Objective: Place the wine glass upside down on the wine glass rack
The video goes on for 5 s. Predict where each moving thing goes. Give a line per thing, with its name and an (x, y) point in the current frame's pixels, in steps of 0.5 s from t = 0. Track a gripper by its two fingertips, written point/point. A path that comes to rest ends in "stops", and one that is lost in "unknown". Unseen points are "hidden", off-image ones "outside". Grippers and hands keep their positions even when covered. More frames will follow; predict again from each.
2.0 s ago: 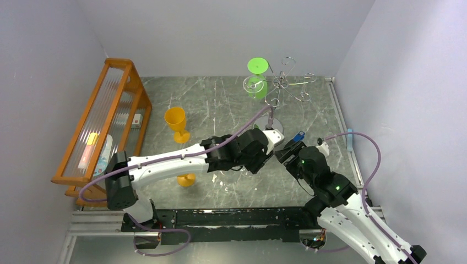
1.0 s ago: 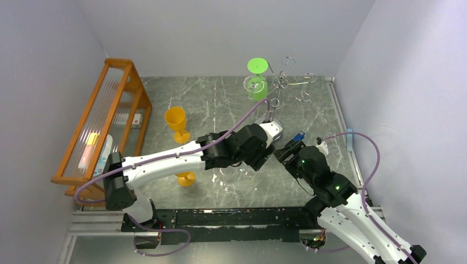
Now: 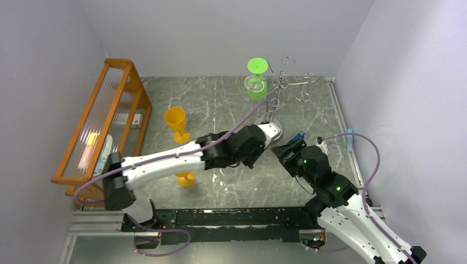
clear wine glass: hidden hidden (254, 143) (255, 141) (262, 141) (277, 137) (280, 132) (279, 124) (276, 117) (270, 113) (266, 113)
robot's left gripper: (257, 155)/(258, 156) (256, 154)/(257, 154) (255, 150)/(255, 150) (255, 151)/(255, 151) (241, 145)/(252, 160) (231, 140)/(247, 156) (225, 136)/(244, 150) (224, 137)/(244, 151) stops
robot's right gripper: (273, 148)/(281, 159) (272, 141)/(272, 150) (265, 138)/(265, 143) (263, 137)/(263, 138) (269, 135)/(269, 135) (284, 127)/(284, 127) (291, 126)/(292, 126) (278, 116)/(278, 116) (277, 108)/(277, 108) (272, 106)/(272, 106) (265, 107)/(265, 107)

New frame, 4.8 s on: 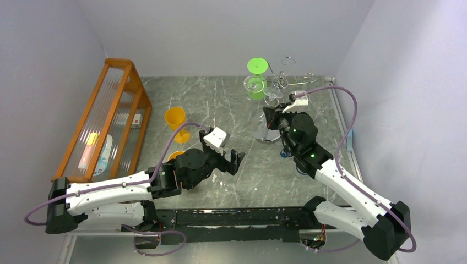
clear wine glass: (230, 168) (230, 168) (230, 168) (230, 168) (230, 168) (230, 168) hidden hidden hidden hidden (253, 156)
robot's left gripper: (225, 139)/(244, 153) (226, 140)/(245, 153) (226, 140)/(245, 154) (225, 140)/(245, 154) (230, 135)/(248, 150) (233, 156)/(246, 170) (234, 168)/(240, 176) (233, 172)/(236, 176) (235, 174)/(235, 175) (244, 156)/(244, 156) (257, 158)/(257, 159)
robot's right gripper: (266, 107)/(267, 107) (264, 110)/(264, 110) (269, 113)/(269, 113) (270, 113)/(274, 112) (271, 121)/(283, 119) (279, 129)/(292, 129) (282, 130)/(296, 132) (284, 130)/(298, 133) (284, 134)/(296, 138) (281, 144)/(287, 153) (269, 155)/(269, 165)

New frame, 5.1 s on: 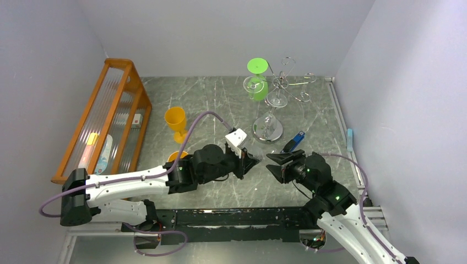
clear wine glass: (253, 156) (259, 156) (264, 157) (265, 157) (266, 158) (268, 158) (275, 154) (292, 139) (304, 130) (314, 119) (312, 110)
robot's left gripper: (258, 159)/(259, 160) (264, 163)/(264, 164) (265, 164)/(266, 165) (265, 165)/(266, 166) (264, 167)/(265, 167) (265, 168)/(266, 169) (257, 161)/(267, 177) (245, 153)/(257, 172) (245, 151)/(258, 169) (243, 151)/(257, 169) (241, 149)/(257, 168)
robot's right gripper: (268, 155)/(268, 165) (269, 154)/(268, 157) (269, 153)/(269, 155) (269, 153)/(268, 156) (268, 154)/(268, 157) (269, 154)/(269, 155) (278, 147)/(278, 147) (297, 129)/(297, 129) (308, 121)/(308, 121) (317, 109)/(317, 109) (310, 99)/(311, 99)

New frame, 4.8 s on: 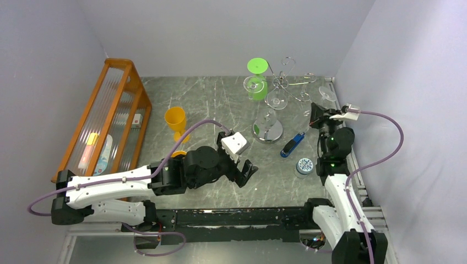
clear wine glass: (316, 112) (306, 107) (299, 105) (293, 108) (296, 110) (302, 112) (299, 111) stops
robot's left gripper: (242, 149)/(257, 168) (241, 148)/(256, 168) (240, 148)/(256, 167) (240, 148)/(256, 167) (240, 148)/(256, 167) (240, 148)/(256, 167) (240, 148)/(256, 168) (234, 146)/(251, 165) (220, 141)/(240, 158) (193, 132)/(214, 141) (186, 150)/(202, 154)
robot's right gripper: (315, 103)/(315, 103) (304, 97)/(304, 97) (296, 98)/(297, 98) (292, 101)/(292, 101) (295, 102)/(295, 102) (302, 102)/(302, 102) (301, 103)/(305, 102) (299, 108)/(307, 108) (304, 118)/(311, 121) (306, 123)/(313, 129) (308, 126)/(315, 133)

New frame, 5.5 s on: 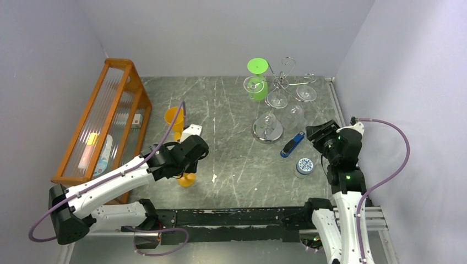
orange wine glass: (182, 168) (182, 161) (197, 117) (201, 84) (211, 78) (209, 81) (213, 88) (219, 92) (223, 92) (228, 90) (241, 72)
robot's left gripper: (187, 162)/(194, 164) (195, 160)/(195, 160) (210, 114)/(211, 114) (196, 87)/(196, 87) (203, 88)/(203, 88) (199, 98)/(199, 99) (203, 111)/(203, 111) (210, 114)/(210, 114) (215, 116)/(216, 118) (209, 106)/(222, 128) (187, 106)/(205, 121)
robot's right gripper: (308, 128)/(315, 134) (317, 126)/(325, 134) (318, 110)/(326, 117) (300, 85)/(305, 86) (256, 78)/(257, 77) (251, 77)/(245, 83) (265, 75)/(255, 84) (263, 78)/(254, 84) (263, 79)/(263, 79) (262, 79)/(262, 79) (264, 74)/(264, 74)

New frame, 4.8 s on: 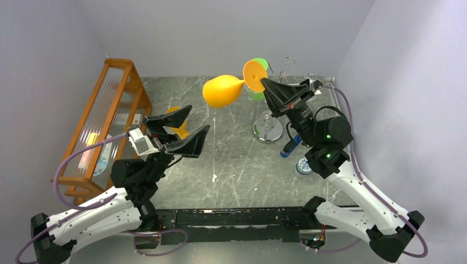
orange wine glass: (232, 86) (257, 47) (287, 24) (305, 51) (305, 69) (305, 78) (306, 83) (309, 88) (316, 90) (318, 88) (305, 96)
robot's left gripper: (191, 106)/(208, 124) (193, 108)/(212, 118) (198, 120)/(217, 129) (205, 128)/(224, 137) (203, 131)/(222, 139) (200, 132)/(219, 139) stops
robot's right gripper: (262, 79)/(262, 79) (277, 48)/(277, 48) (298, 13)/(298, 13) (319, 35)/(319, 35) (308, 58)/(308, 58) (308, 66)/(308, 66) (309, 71)/(309, 71) (310, 75)/(310, 75) (319, 77)/(319, 77) (320, 74)/(320, 74) (317, 70)/(322, 78)

